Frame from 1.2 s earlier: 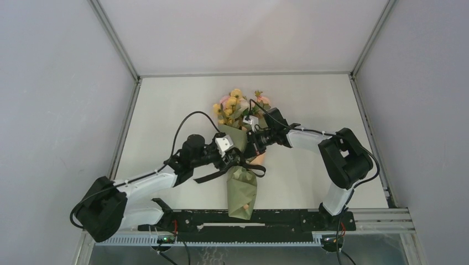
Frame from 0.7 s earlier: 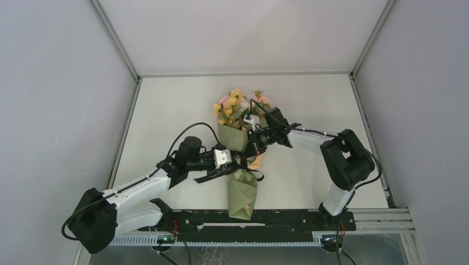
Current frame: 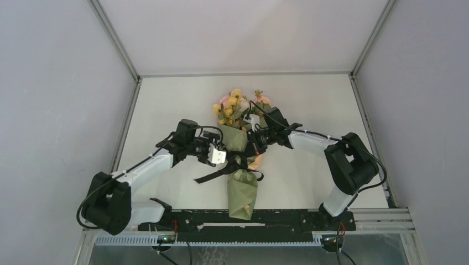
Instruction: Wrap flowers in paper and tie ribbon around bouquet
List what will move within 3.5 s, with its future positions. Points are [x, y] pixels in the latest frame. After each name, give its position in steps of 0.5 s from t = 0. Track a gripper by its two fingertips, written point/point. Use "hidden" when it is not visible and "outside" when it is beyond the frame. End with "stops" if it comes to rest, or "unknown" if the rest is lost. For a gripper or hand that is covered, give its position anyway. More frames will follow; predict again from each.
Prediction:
black ribbon: [233, 167] [234, 167] [234, 165] [235, 167] [235, 170] [237, 168] [239, 167] [252, 165]
robot's left gripper: [220, 139]/[218, 155] [223, 146]/[223, 146] [218, 151]/[218, 151] [211, 158]/[211, 158] [205, 161]/[205, 161] [202, 160]/[202, 160] [201, 161]/[201, 161] [220, 184]/[220, 184]
robot's right gripper: [242, 157]/[242, 157] [242, 157]/[242, 157] [249, 150]/[249, 150] [259, 156]/[259, 156] [276, 174]/[276, 174] [278, 172]/[278, 172] [279, 171]/[279, 171] [279, 152]/[293, 153]

